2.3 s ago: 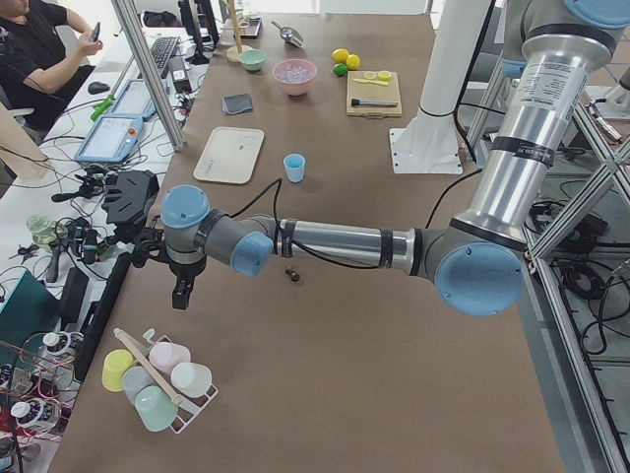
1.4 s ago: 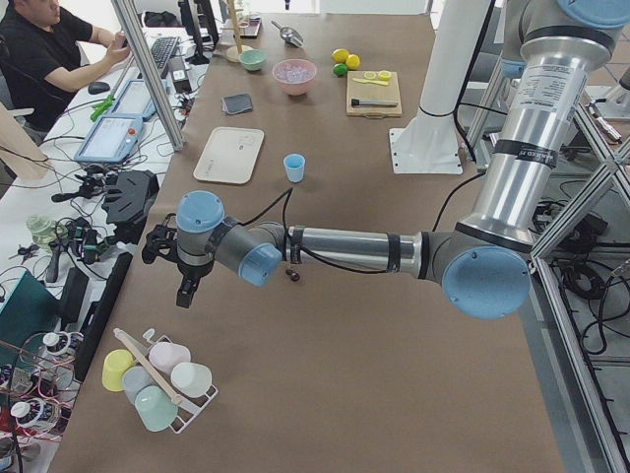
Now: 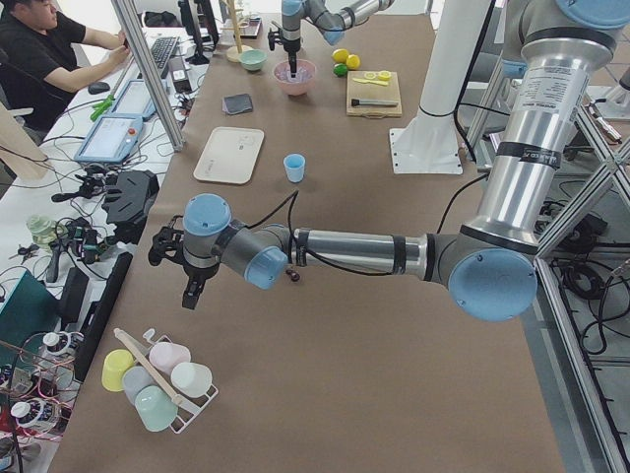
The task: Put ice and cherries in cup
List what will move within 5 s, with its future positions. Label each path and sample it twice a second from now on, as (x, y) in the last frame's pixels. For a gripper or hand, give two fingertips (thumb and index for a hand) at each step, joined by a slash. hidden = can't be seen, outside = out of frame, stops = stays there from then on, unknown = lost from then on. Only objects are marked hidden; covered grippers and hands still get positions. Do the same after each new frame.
clear ice cube: hidden hidden hidden hidden hidden hidden hidden (288, 80) (281, 73) (281, 92) (283, 117)
hand on the left: (120, 36)/(125, 34) (108, 29)/(117, 32) (105, 34)/(113, 36) (103, 39)/(110, 42) (101, 42)/(108, 44) outside outside outside outside outside outside
hand on the right: (122, 45)/(129, 47) (115, 40)/(123, 42) (112, 42)/(120, 43) (110, 44)/(117, 45) (106, 39)/(113, 39) (102, 27)/(108, 25) (103, 40)/(110, 40) stops
robot's right gripper: (292, 78)/(290, 66) (295, 81)/(293, 69) (295, 81)/(294, 73) (291, 76)/(291, 74) (288, 76)/(288, 72) (287, 80)/(287, 68) (288, 83)/(288, 71) (288, 82)/(287, 78) (281, 76)/(281, 73) (273, 79)/(274, 75) (279, 115)/(281, 111)

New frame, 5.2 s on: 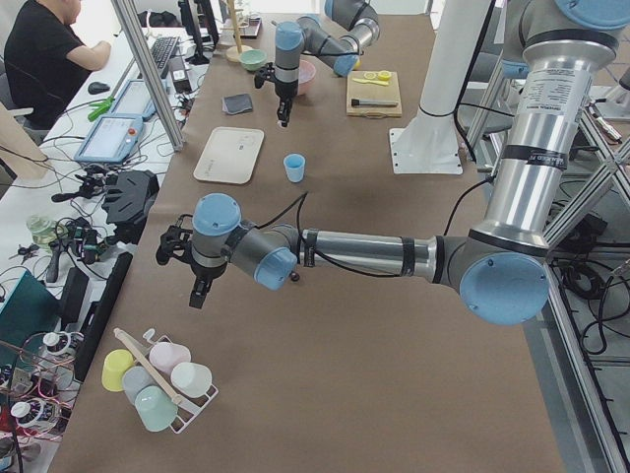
clear ice cube: hidden hidden hidden hidden hidden hidden hidden hidden (280, 76) (282, 92) (286, 120)
hand on the right: (101, 42)/(108, 43) (101, 42)/(108, 43) (101, 42)/(108, 43) (97, 38)/(102, 37) (92, 33)/(94, 29) (89, 30)/(90, 25) (90, 30)/(91, 25) outside outside outside outside
robot's right gripper: (282, 126)/(284, 122) (286, 146)/(288, 142) (289, 148)/(293, 138) (283, 117)/(286, 104) (279, 75)/(278, 63) (282, 75)/(281, 62) (286, 84)/(285, 72) (287, 84)/(286, 77) (282, 80)/(282, 77) (273, 87)/(274, 84) (276, 127)/(278, 123)

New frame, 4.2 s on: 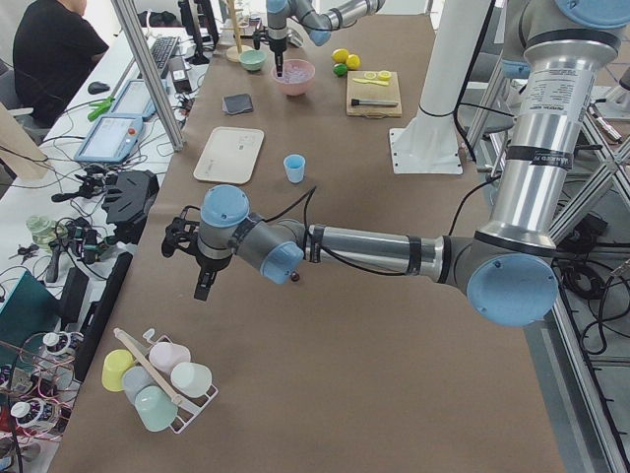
clear ice cube: (280, 76) (284, 104) (288, 132) hidden hidden hidden hidden hidden hidden hidden hidden
hand on the right: outside outside outside outside outside (91, 32)/(96, 28) (82, 22)/(83, 16) (88, 27)/(89, 22) stops
robot's right gripper: (278, 78)/(278, 75) (273, 103)/(274, 100) (283, 140)/(285, 136) (288, 152)/(290, 149) (285, 154)/(288, 144) (288, 116)/(289, 102) (293, 76)/(292, 62) (294, 72)/(293, 59) (297, 75)/(296, 64) (299, 79)/(299, 69) (300, 78)/(299, 74)

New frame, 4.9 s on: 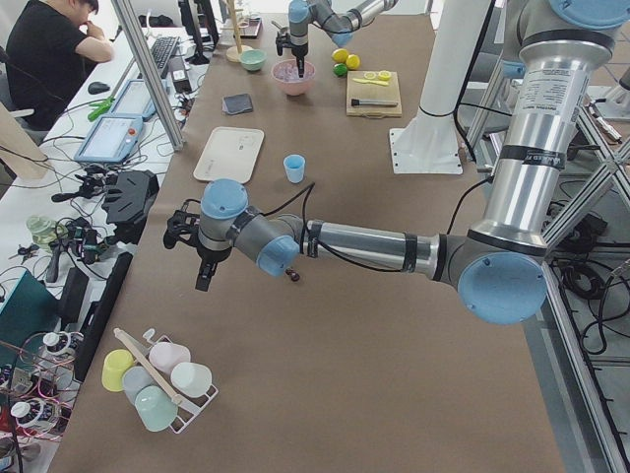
clear ice cube: hidden hidden hidden hidden hidden hidden hidden hidden (282, 68) (276, 90) (275, 118)
robot's right gripper: (300, 79)/(299, 73) (299, 78)/(299, 75) (297, 78)/(297, 74) (296, 74)/(295, 69) (297, 73)/(297, 69) (298, 75)/(296, 69) (298, 76)/(297, 70) (298, 75)/(297, 72) (288, 69)/(288, 65) (275, 87)/(275, 83) (277, 129)/(278, 125)

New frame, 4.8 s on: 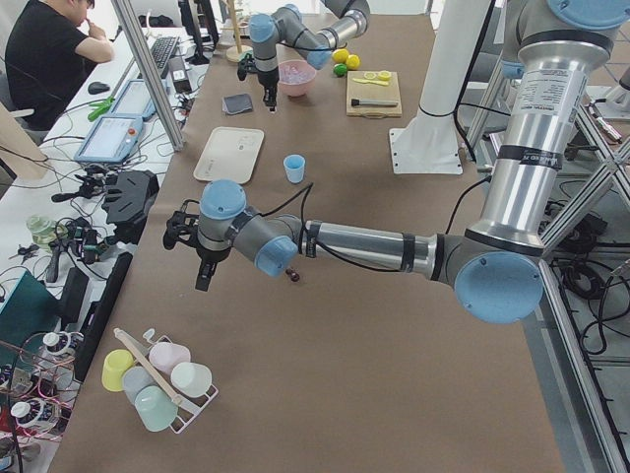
dark red cherries: (292, 274) (292, 274) (292, 274) (292, 274) (292, 274) (292, 274) (292, 274) (292, 274) (292, 274) (290, 260) (283, 212)
clear ice cube: (272, 110) (279, 126) (286, 142) (292, 158) hidden hidden hidden hidden hidden hidden hidden
hand on the right: (88, 25)/(88, 20) (92, 29)/(95, 26) (96, 34)/(102, 33) (100, 38)/(109, 39) stops
robot's left gripper: (203, 286)/(214, 256) (204, 285)/(215, 255) (204, 286)/(215, 256) (207, 277)/(217, 249) (235, 252)/(245, 229) (267, 264)/(277, 242) (281, 282)/(290, 260) (284, 285)/(292, 265) (287, 278)/(289, 271) (281, 269)/(283, 263) (244, 209)/(246, 203)
robot's right gripper: (271, 111)/(272, 106) (283, 142)/(284, 138) (286, 153)/(287, 149) (290, 156)/(292, 144) (285, 113)/(286, 100) (281, 57)/(282, 47) (284, 32)/(285, 22) (287, 21)/(289, 11) stops

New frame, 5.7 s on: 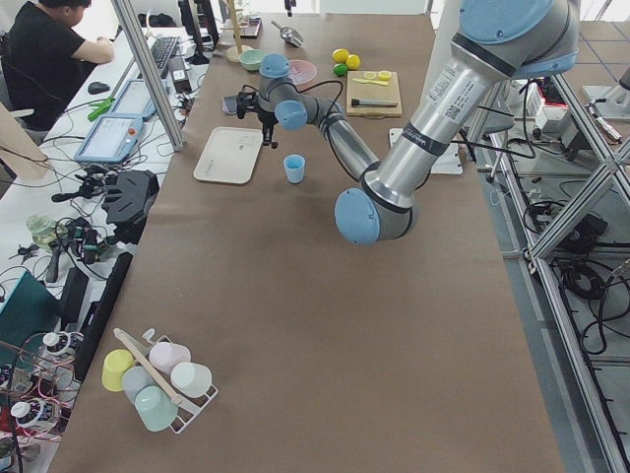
dark red cherries: (274, 145) (276, 145) (279, 145) (282, 145) (287, 149) (292, 153) hidden hidden hidden hidden hidden
robot's left gripper: (265, 147)/(265, 142) (271, 144)/(272, 139) (273, 144)/(273, 139) (274, 147)/(275, 141) (281, 152)/(282, 147) (285, 155)/(285, 149) (284, 161)/(286, 142) (265, 186)/(270, 165) (226, 241)/(236, 215) (222, 315)/(233, 283) (231, 332)/(240, 300)
robot's right gripper: (290, 18)/(294, 9) (288, 15)/(291, 7) (293, 19)/(295, 11) (305, 21)/(305, 12) stops

